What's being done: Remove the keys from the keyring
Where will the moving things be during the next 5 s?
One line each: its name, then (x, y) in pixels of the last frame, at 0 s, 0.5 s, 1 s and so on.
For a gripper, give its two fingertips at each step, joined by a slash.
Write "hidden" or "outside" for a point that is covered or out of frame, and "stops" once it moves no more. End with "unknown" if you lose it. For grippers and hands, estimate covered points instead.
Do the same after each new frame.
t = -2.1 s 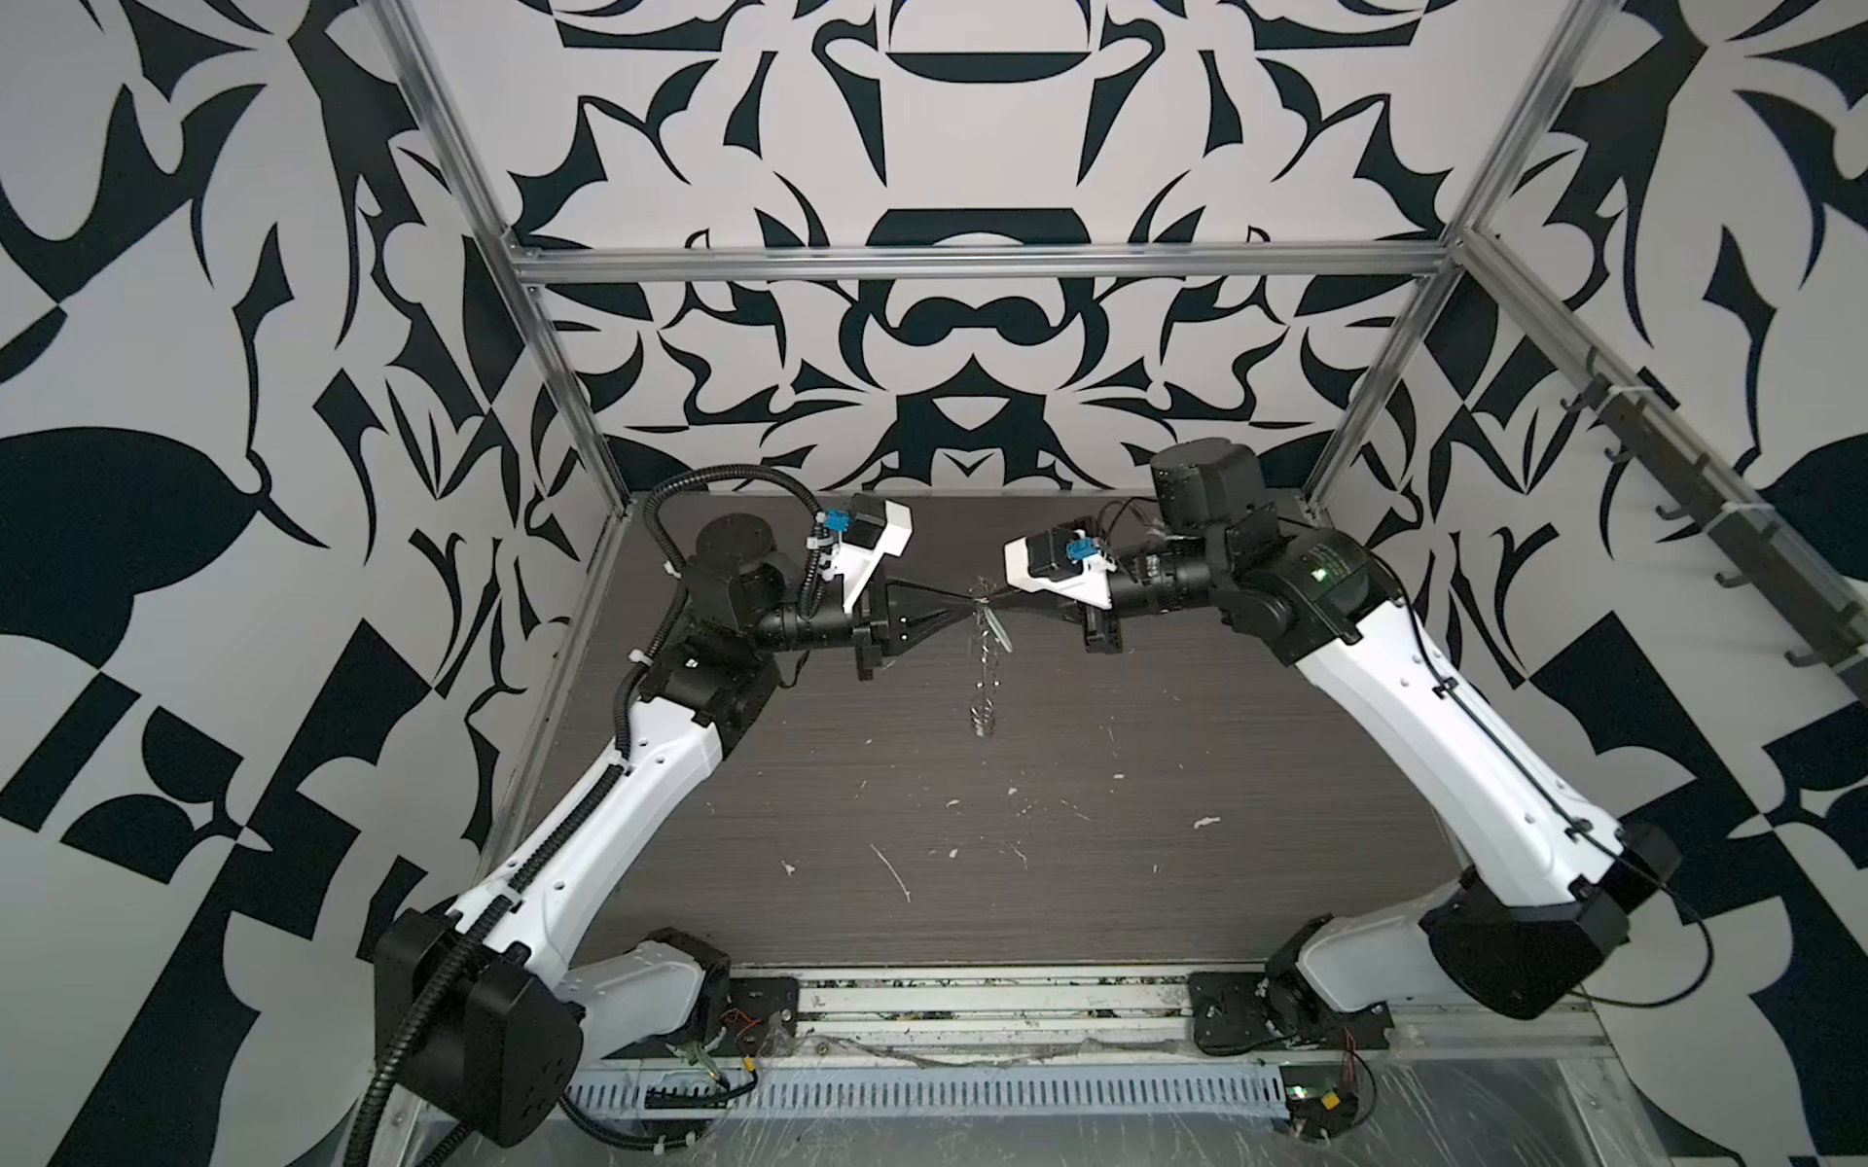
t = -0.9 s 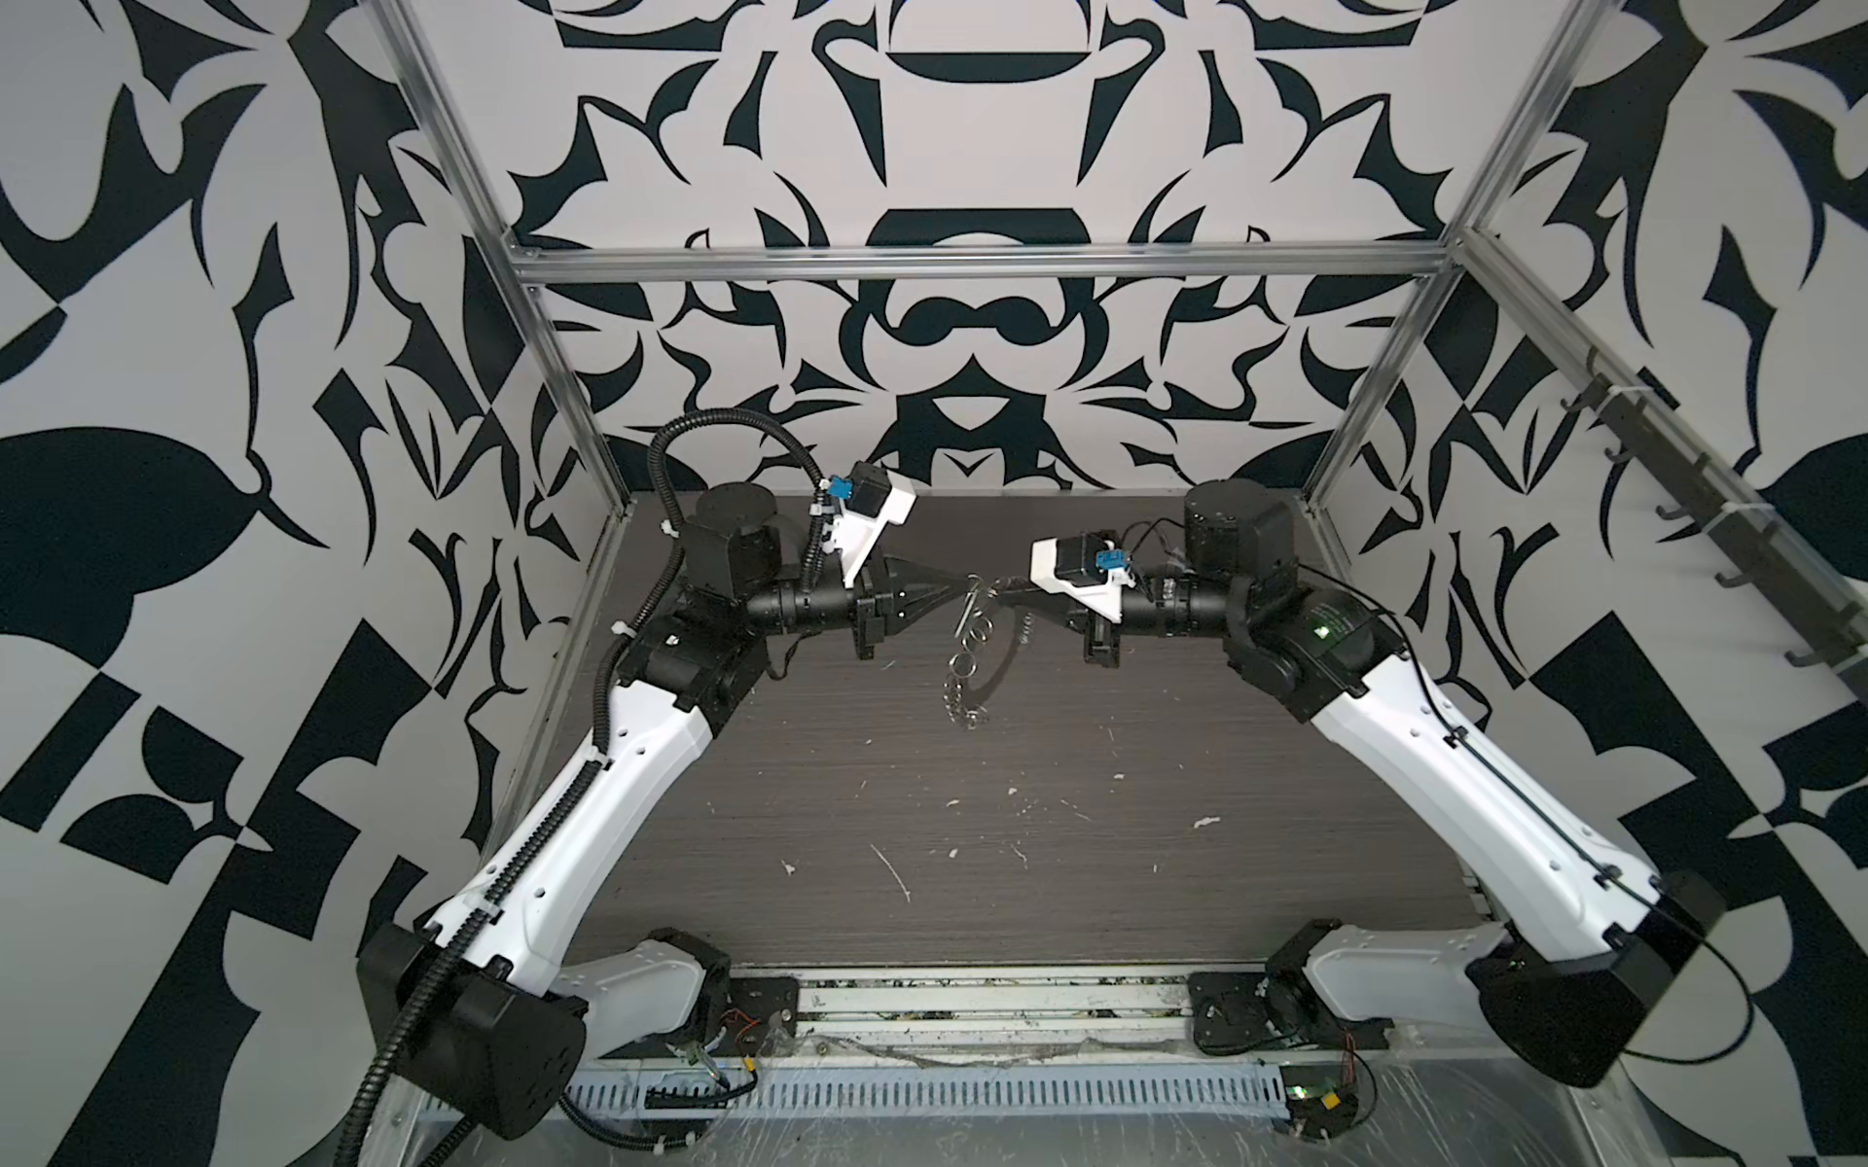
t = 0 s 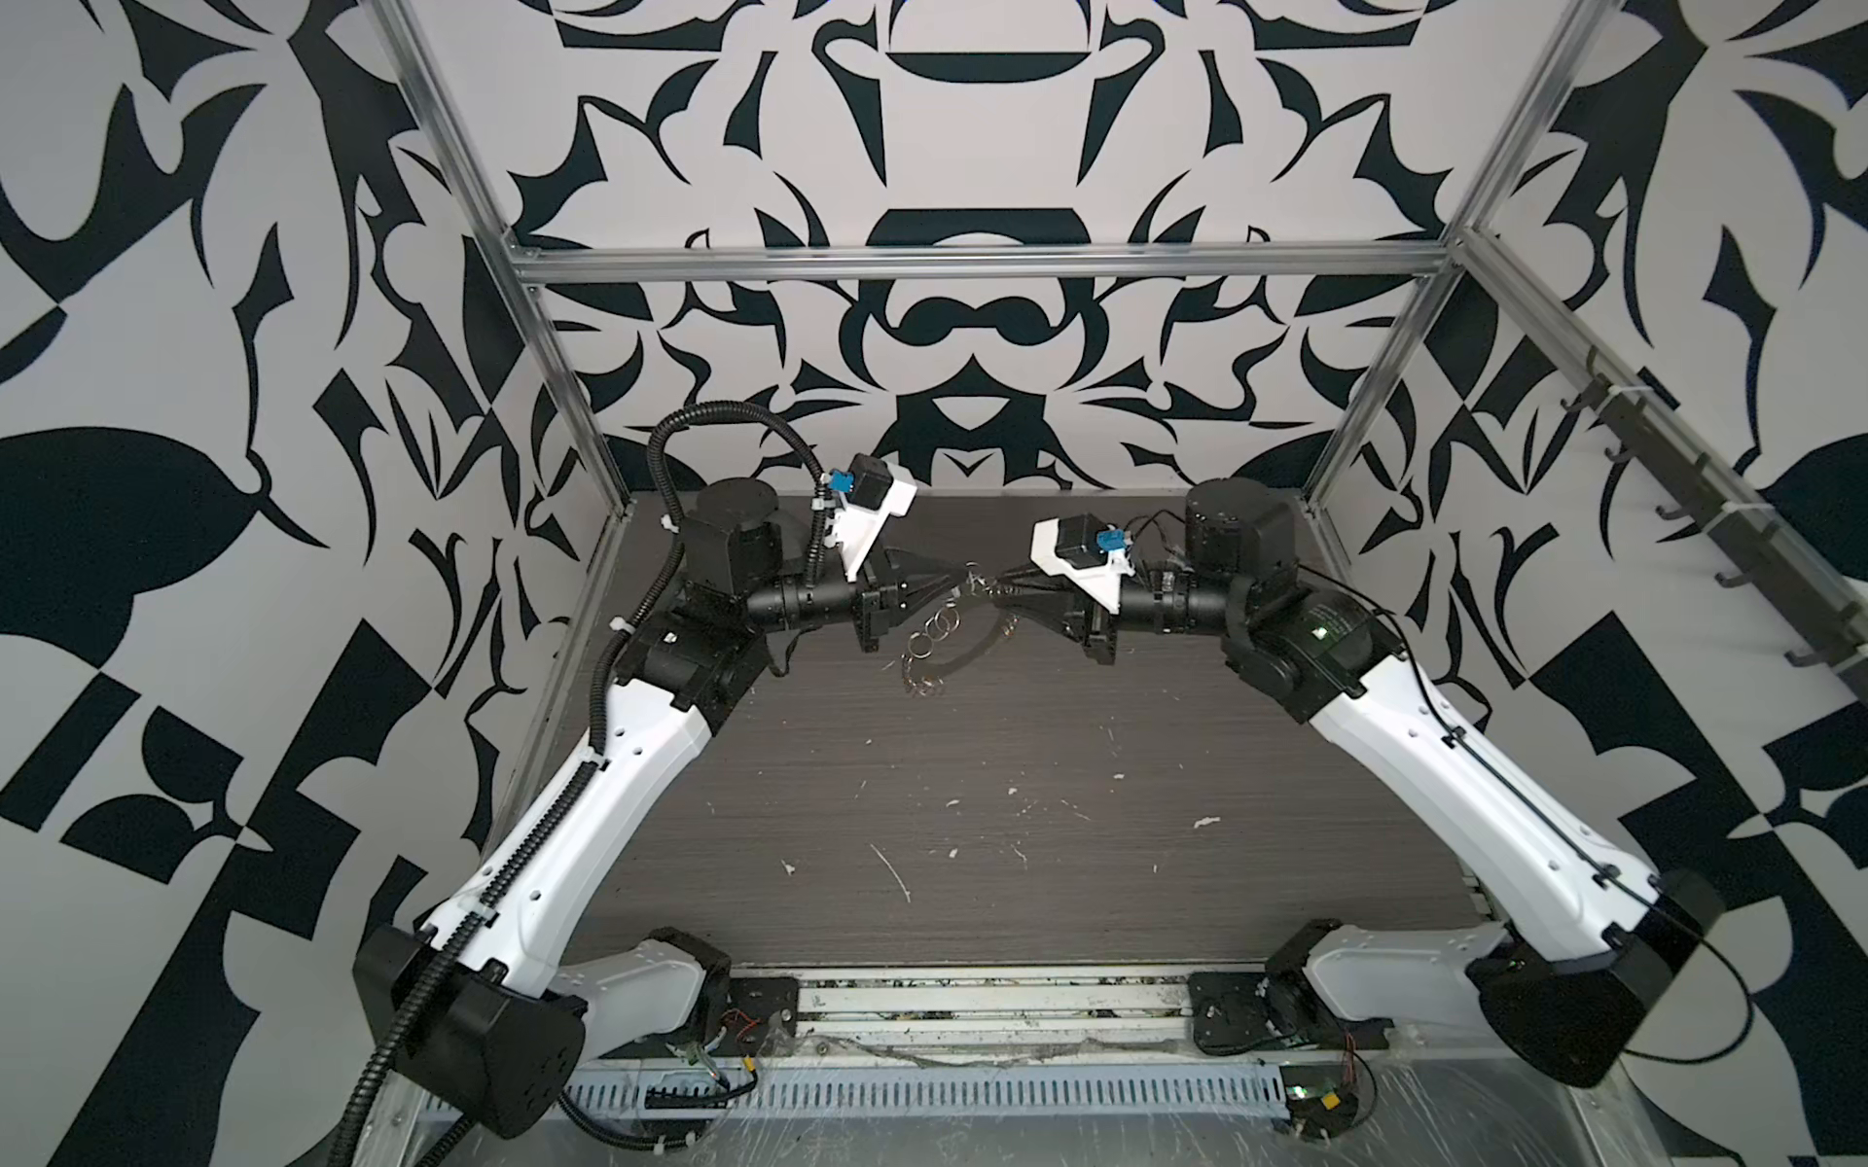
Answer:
large metal keyring disc with small rings: (960, 630) (958, 636) (971, 631) (997, 625) (987, 627) (972, 621) (957, 604) stops
robot's right gripper: (994, 600)/(997, 579) (980, 593)/(983, 576) (982, 583)/(982, 583) (1001, 580)/(1001, 580) (1000, 579)/(1000, 579) (998, 589)/(1001, 577) (1000, 578)/(1008, 560) (989, 583)/(1006, 558) (981, 580)/(996, 560) (983, 566)/(994, 552) (993, 554)/(1002, 545)

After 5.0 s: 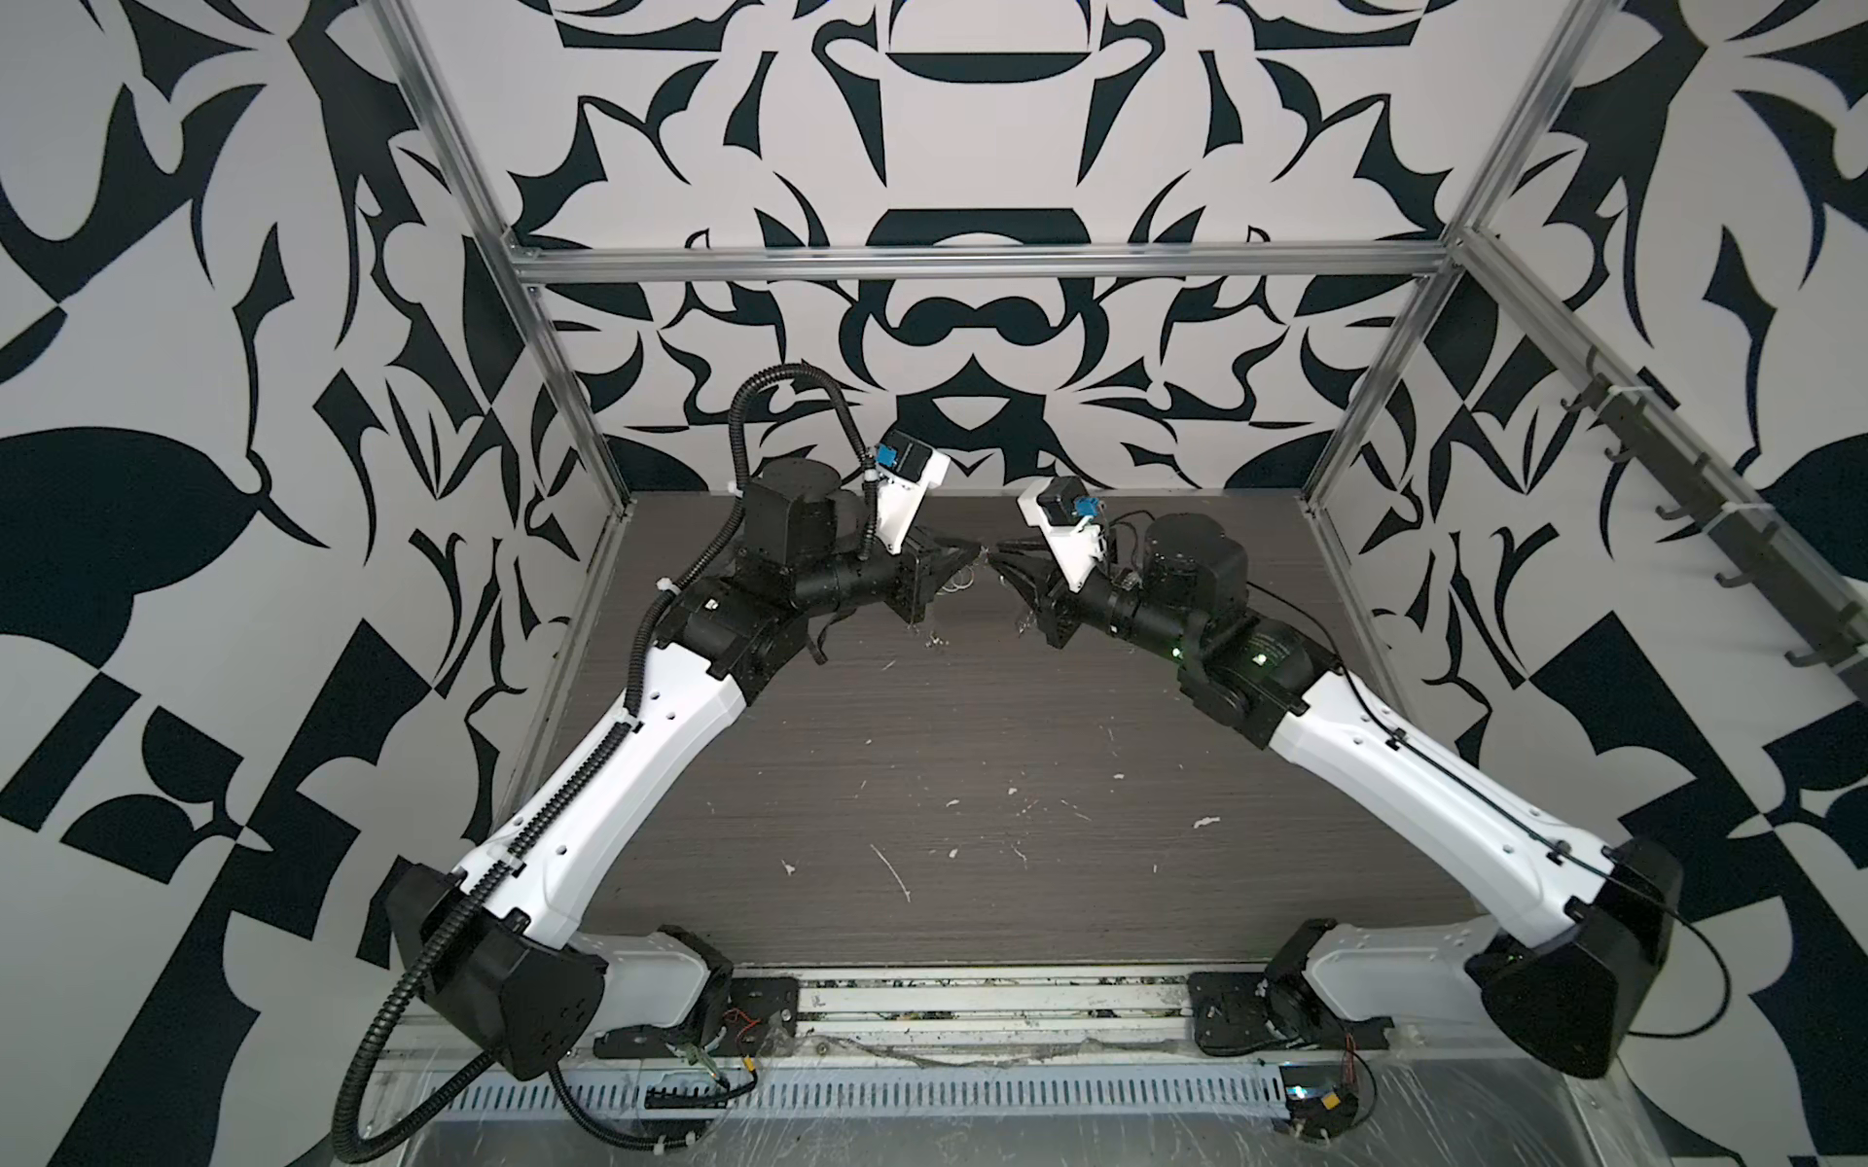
robot's right gripper: (993, 554)/(1002, 545) (984, 550)/(987, 547) (974, 557)/(979, 551) (976, 560)/(976, 560) (979, 563)/(979, 562) (997, 538)/(997, 538) (987, 553)/(995, 539) (976, 574)/(983, 557) (969, 570)/(969, 569) (982, 561)/(982, 560) (981, 535)/(981, 535)

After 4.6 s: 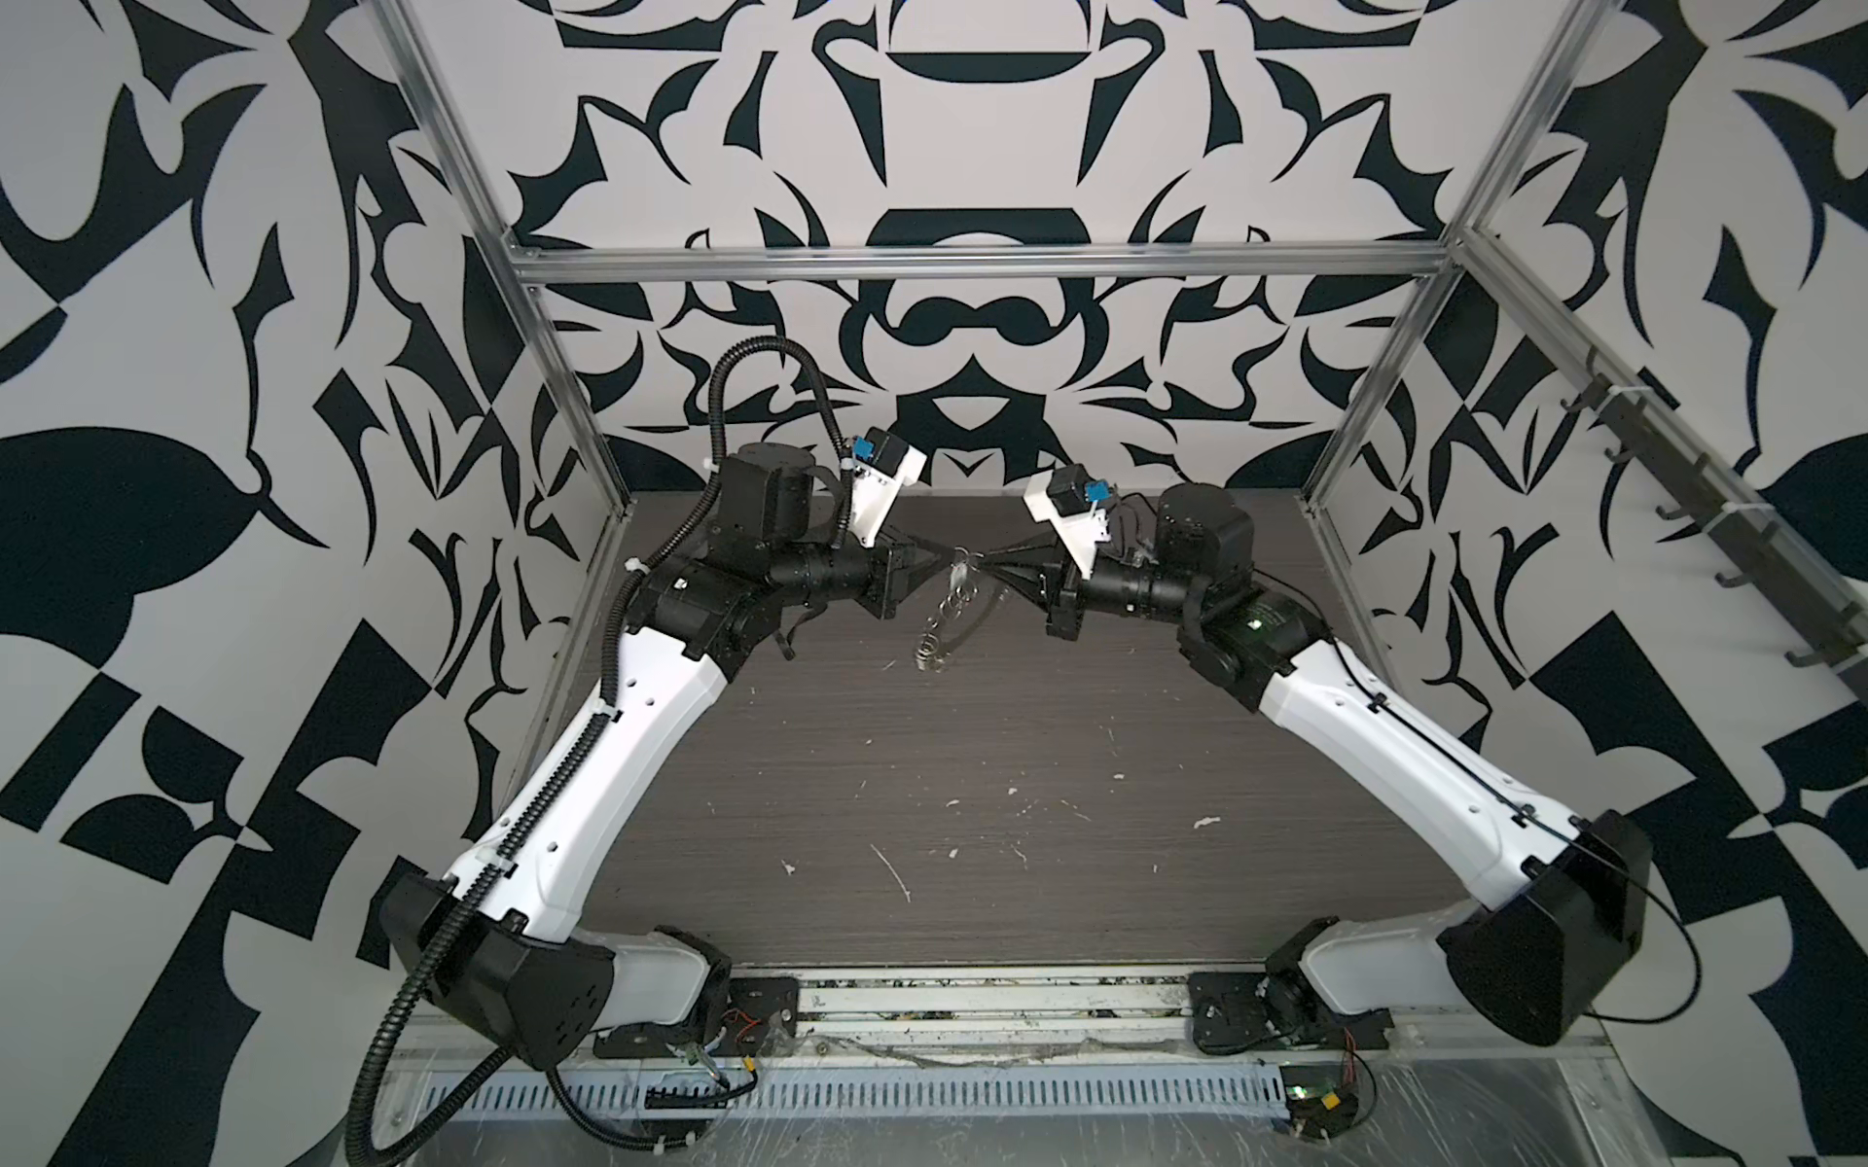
large metal keyring disc with small rings: (960, 610) (968, 604) (980, 600) (1019, 622) (1064, 670) (1101, 702) (1125, 716) (1142, 740) (1144, 755) (1128, 748) (1119, 747)
key with pale tag: (957, 575) (943, 572) (926, 572) (890, 589) hidden hidden hidden (806, 726) stops
robot's left gripper: (949, 553)/(949, 553) (942, 548)/(942, 548) (924, 549)/(924, 549) (878, 576)/(878, 576) (837, 633)/(837, 633) (820, 692)/(820, 692) (820, 714)/(821, 714) (803, 676)/(847, 672) (803, 670)/(849, 668) (804, 659)/(852, 657) (773, 639)/(849, 639)
robot's right gripper: (982, 559)/(982, 559) (981, 530)/(981, 530) (989, 535)/(989, 535) (1028, 566)/(1028, 566) (1089, 619)/(1089, 619) (1128, 650)/(1128, 650) (1149, 671)/(1149, 670) (1174, 707)/(1175, 706) (1175, 725)/(1175, 725) (1122, 685)/(1122, 685) (1120, 642)/(1189, 625)

